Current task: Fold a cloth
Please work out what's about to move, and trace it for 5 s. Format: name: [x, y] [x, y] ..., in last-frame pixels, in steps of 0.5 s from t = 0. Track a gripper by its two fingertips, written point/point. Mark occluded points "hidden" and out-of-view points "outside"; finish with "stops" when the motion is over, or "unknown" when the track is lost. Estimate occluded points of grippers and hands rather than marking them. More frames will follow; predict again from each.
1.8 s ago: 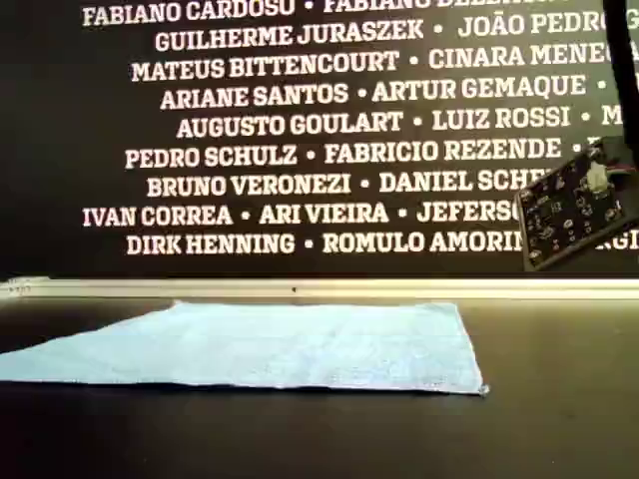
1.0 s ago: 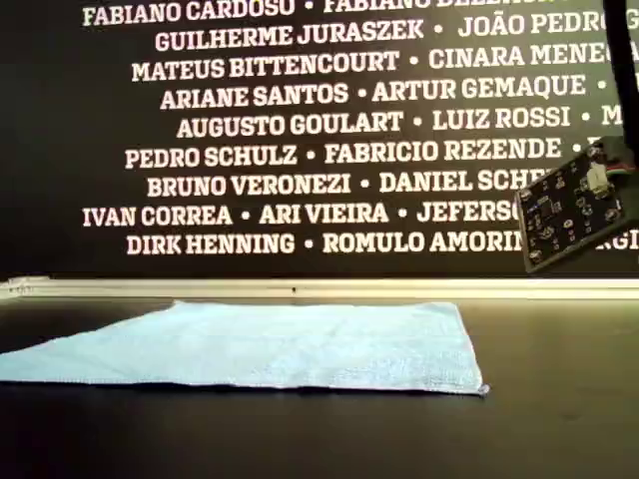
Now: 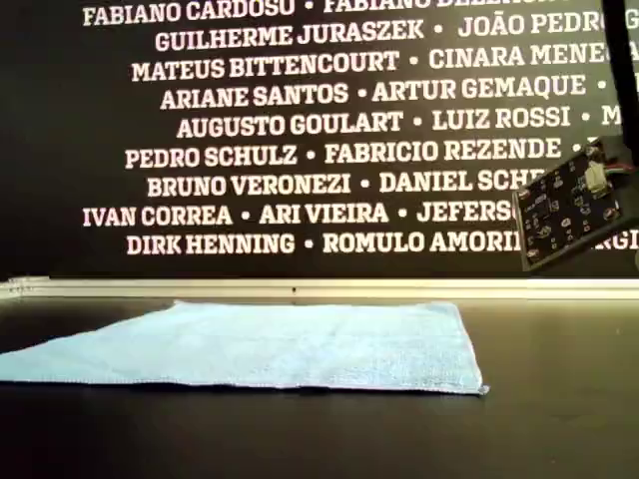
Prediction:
left gripper: outside outside outside outside outside outside [0, 370]/[16, 319] [0, 371]/[19, 317] [0, 371]/[19, 316] [0, 370]/[8, 334] [0, 366]/[4, 345]
right gripper: outside outside outside [511, 251]/[503, 208] [499, 334]/[489, 288] [471, 398]/[460, 360] [449, 392]/[440, 357] [450, 383]/[441, 348] [455, 382]/[446, 346] [458, 378]/[454, 352] [474, 358]/[469, 338]

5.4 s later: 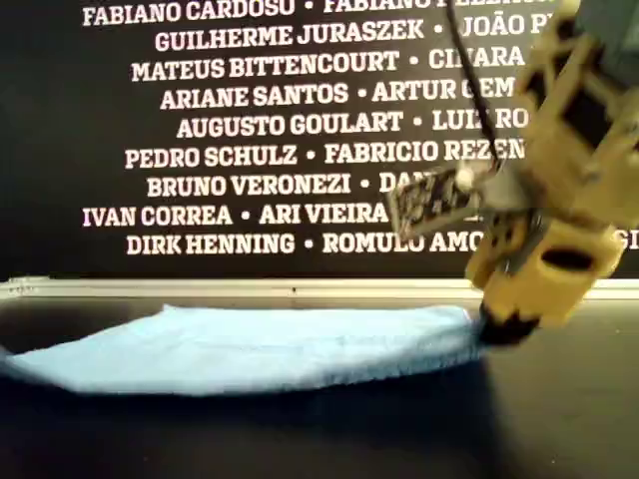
light blue cloth: [254, 350] [263, 328] [275, 309] [290, 302] [299, 297] [303, 298] [300, 308] [296, 318] stops
left gripper: [0, 363]/[0, 353] outside [96, 274]/[105, 262] [140, 256]/[149, 246] [148, 261]/[156, 251] [154, 265]/[160, 252] [156, 267]/[162, 247] [159, 269]/[164, 242] outside outside outside
right gripper: [486, 341]/[481, 327] [463, 293]/[459, 281] [441, 258]/[437, 248] [440, 242]/[436, 234] [444, 236]/[439, 229] [447, 235]/[441, 226] [448, 239]/[441, 227] [449, 244]/[440, 228] outside outside outside

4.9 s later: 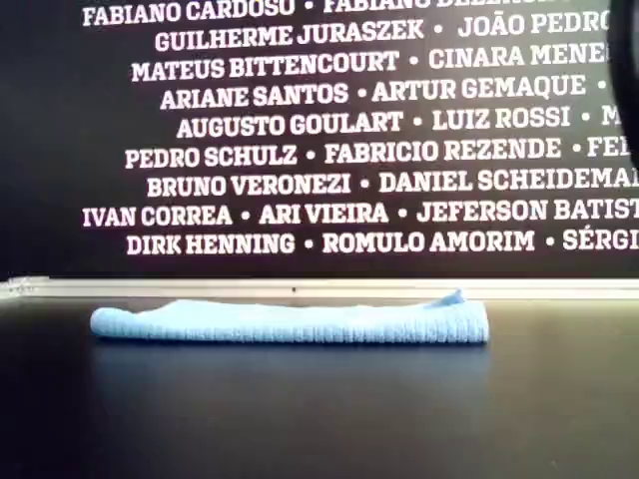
left gripper: outside outside outside outside [16, 360]/[53, 298] [80, 345]/[105, 290] [108, 336]/[130, 285] [111, 336]/[134, 286] [111, 336]/[135, 290] [104, 335]/[119, 308] [91, 322]/[100, 310]
right gripper: outside [624, 110]/[599, 88] [627, 223]/[602, 200] [613, 318]/[591, 291] [531, 340]/[519, 299] [477, 342]/[465, 301] [468, 329]/[459, 295] [464, 333]/[455, 299] [460, 333]/[452, 302] [460, 323]/[454, 303] [465, 310]/[460, 298]

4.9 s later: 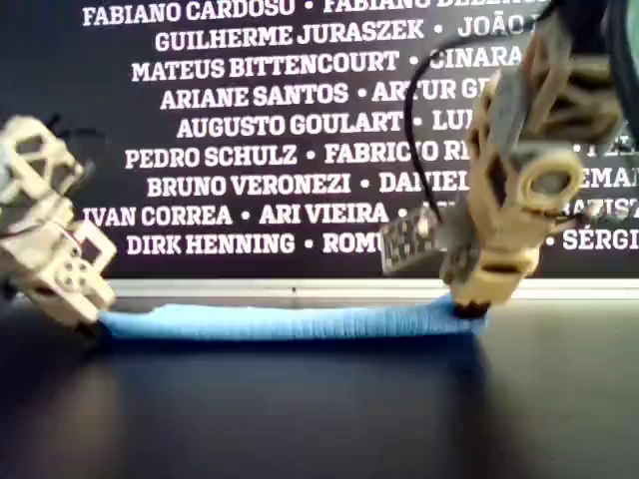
light blue cloth: [293, 322] [279, 320] [255, 348] [246, 364] [250, 368] stops
left gripper: [98, 334]/[107, 322] [46, 321]/[53, 307] [0, 357]/[5, 341] outside outside outside outside outside outside outside outside
right gripper: [460, 315]/[455, 303] [482, 305]/[476, 292] [481, 314]/[475, 301] [474, 328]/[466, 311] [500, 362]/[487, 335] [526, 306]/[511, 273] [539, 142]/[532, 114] [545, 315]/[528, 259] [519, 386]/[495, 333] [518, 409]/[490, 361] [500, 385]/[482, 349]

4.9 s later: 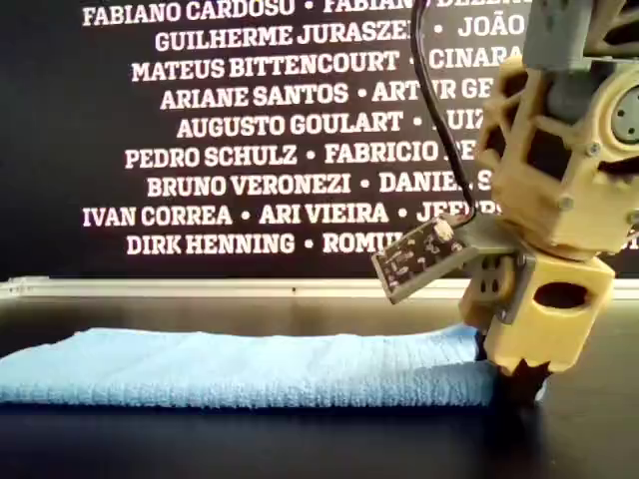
light blue cloth: [252, 369] [255, 353] [215, 353] [173, 349] [137, 348] [118, 358] stops
right gripper: [503, 403]/[482, 362] [485, 312]/[479, 297] [344, 287]/[336, 273] [200, 258]/[190, 245] [84, 261]/[76, 248] [19, 320]/[13, 307] [8, 328]/[0, 302] [38, 291]/[18, 246] [267, 171]/[242, 123] [487, 60]/[461, 12] outside

